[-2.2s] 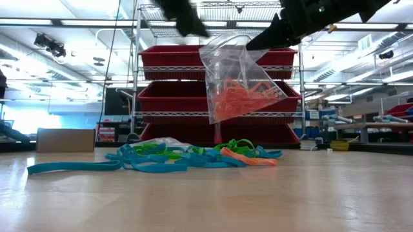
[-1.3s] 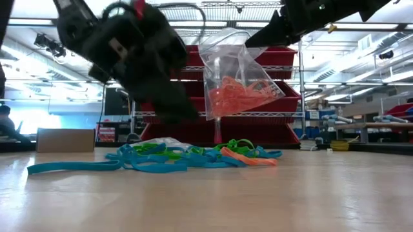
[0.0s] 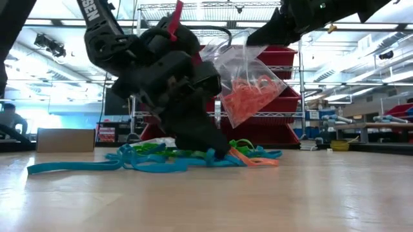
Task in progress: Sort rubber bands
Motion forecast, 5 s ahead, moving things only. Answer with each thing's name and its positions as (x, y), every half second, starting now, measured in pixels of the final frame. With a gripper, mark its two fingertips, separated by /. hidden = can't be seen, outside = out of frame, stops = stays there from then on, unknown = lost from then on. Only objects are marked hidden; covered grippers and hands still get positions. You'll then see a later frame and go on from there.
clear zip bag of orange bands: (243, 77) (247, 77) (250, 75) (246, 76) (242, 77) (241, 75) (243, 73) (243, 73) (239, 75) (236, 84) (237, 84)
orange rubber band: (253, 159) (271, 157) (284, 148) (274, 157) (265, 165) (261, 169) (261, 169) (227, 131) (228, 2) (223, 31) (223, 46)
blue rubber band: (214, 159) (222, 158) (227, 149) (226, 152) (225, 156) stops
robot's left gripper: (228, 157)/(227, 149) (243, 170)/(242, 168) (250, 132)/(250, 132) (210, 162)/(205, 160) (227, 129)/(213, 124) (247, 144)/(238, 143) (246, 176)/(241, 177) (227, 124)/(227, 124) (228, 0)/(228, 0) (220, 33)/(220, 33) (220, 51)/(220, 51)

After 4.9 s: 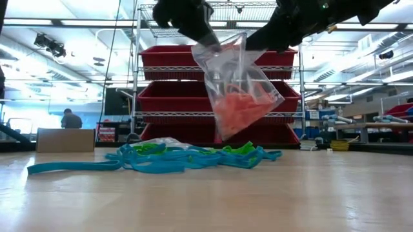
clear zip bag of orange bands: (237, 84) (236, 84) (236, 80) (235, 76) (232, 70) (230, 61) (234, 63) (233, 62) (237, 69) (246, 88) (255, 106)
orange rubber band: (223, 46) (221, 43) (223, 39) (226, 37) (217, 41) (217, 37) (217, 49) (220, 54) (225, 66) (235, 89) (245, 111)
robot's left gripper: (219, 52)/(219, 52) (224, 41)/(224, 41) (222, 43)/(222, 43) (222, 44)/(218, 44) (214, 7)/(209, 1) (188, 7)/outside (176, 49)/(167, 35) (181, 47)/(172, 33) (181, 45)/(172, 31) (179, 43)/(168, 29) (180, 43)/(168, 29)
robot's right gripper: (241, 46)/(241, 46) (241, 47)/(241, 47) (240, 38)/(240, 38) (241, 34)/(241, 34) (240, 32)/(240, 32) (238, 24)/(238, 24) (237, 34)/(237, 34) (237, 41)/(237, 41) (235, 45)/(235, 45) (237, 62)/(237, 62) (256, 82)/(256, 82)

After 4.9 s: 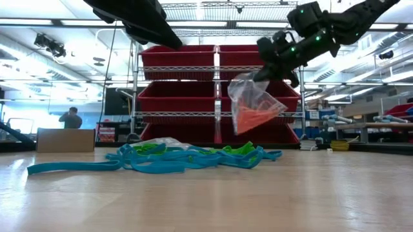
clear zip bag of orange bands: (253, 103) (262, 119) (268, 131) (269, 135) (270, 138) (272, 139) (272, 139) (272, 139) (270, 139) (261, 140) (253, 131)
orange rubber band: (243, 107) (252, 125) (257, 137) (258, 140) (259, 141) (261, 142) (261, 142) (261, 142) (259, 142) (252, 141) (249, 137)
robot's left gripper: (180, 43)/(168, 29) (181, 42)/(170, 28) (186, 35)/(176, 19) (185, 36)/(176, 18) (181, 39)/(170, 22) (169, 61)/(171, 61) (175, 58)/(177, 57) (171, 43)/(172, 40) (174, 40)/(174, 35) stops
robot's right gripper: (253, 80)/(253, 80) (266, 99)/(266, 99) (279, 119)/(279, 119) (286, 126)/(292, 128) (289, 109)/(299, 113) (277, 79)/(283, 89) (285, 111)/(292, 115) (299, 124)/(306, 129) (301, 131)/(309, 136) (276, 132)/(282, 138) (269, 131)/(269, 131)

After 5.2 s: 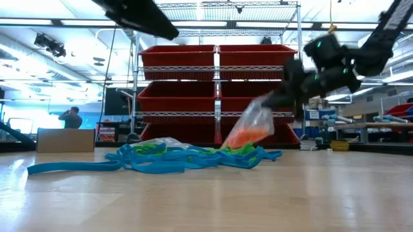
clear zip bag of orange bands: (250, 125) (265, 69) (274, 123) (276, 139) (276, 139) (277, 139) (279, 139) (279, 139) (279, 139) (279, 139) (297, 143)
orange rubber band: (249, 134) (277, 71) (286, 133) (282, 143) (282, 143) (283, 143) (285, 143) (285, 143) (285, 143) (285, 143) (303, 146)
robot's left gripper: (174, 36)/(178, 34) (191, 30)/(190, 11) (206, 59)/(202, 38) (207, 97)/(209, 77) (220, 120)/(228, 105) (224, 132)/(232, 115) (236, 134)/(244, 118) (231, 136)/(238, 124) (232, 135)/(240, 124) (238, 129)/(244, 116) (240, 127)/(245, 113)
robot's right gripper: (261, 104)/(261, 104) (270, 32)/(270, 32) outside (260, 43)/(259, 45) (262, 54)/(260, 58) (263, 50)/(261, 55) (261, 41)/(259, 46) (276, 88)/(277, 91) (267, 99)/(266, 102) (254, 114)/(252, 117) (271, 128)/(268, 132)

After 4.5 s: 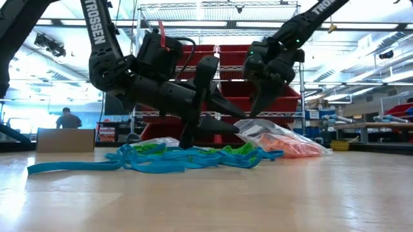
clear zip bag of orange bands: (279, 139) (298, 143) (279, 118) (263, 90) (257, 75) (252, 67) (247, 64) (249, 63) (244, 64) (230, 68) (208, 72)
orange rubber band: (285, 143) (305, 147) (279, 129) (258, 104) (251, 89) (246, 79) (239, 78) (244, 78) (239, 79) (224, 82) (197, 82)
robot's left gripper: (238, 129)/(244, 115) (240, 127)/(245, 112) (240, 126)/(245, 112) (242, 90)/(246, 78) (203, 42)/(206, 34) (200, 49)/(202, 36) (210, 47)/(211, 33) (223, 48)/(225, 37) (224, 40)/(224, 40) (203, 32)/(203, 32) (192, 37)/(192, 37)
robot's right gripper: (253, 114)/(251, 117) (271, 128)/(269, 131) (274, 91)/(274, 91) (258, 45)/(258, 45) (251, 30)/(251, 30) (245, 20)/(245, 20) (242, 19)/(242, 19) (241, 17)/(241, 17) (244, 19)/(244, 19) (249, 27)/(249, 27) (246, 23)/(241, 31)

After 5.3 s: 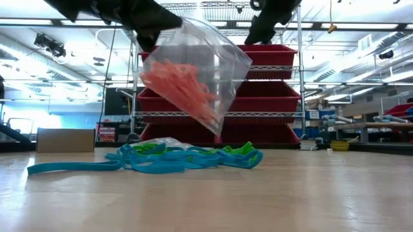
clear zip bag of orange bands: (196, 73) (165, 55) (156, 46) (154, 48) (156, 49) (156, 63) (177, 75) (200, 77) (213, 49) (214, 36) (216, 35)
orange rubber band: (183, 81) (152, 64) (141, 52) (140, 53) (141, 54) (143, 73) (172, 88) (201, 92) (214, 62) (212, 48) (214, 46)
robot's left gripper: (182, 22)/(182, 22) (154, 2)/(154, 2) outside outside outside (142, 8)/(142, 8) (138, 12)/(136, 7) (143, 32)/(139, 22) (157, 32)/(155, 24) (151, 25)/(147, 14) (165, 23)/(162, 11)
robot's right gripper: (251, 33)/(246, 42) (229, 41)/(226, 50) (215, 38)/(213, 47) (201, 41)/(198, 50) (202, 35)/(202, 35) (206, 51)/(206, 51) (208, 44)/(208, 44) (211, 28)/(211, 28) outside outside outside

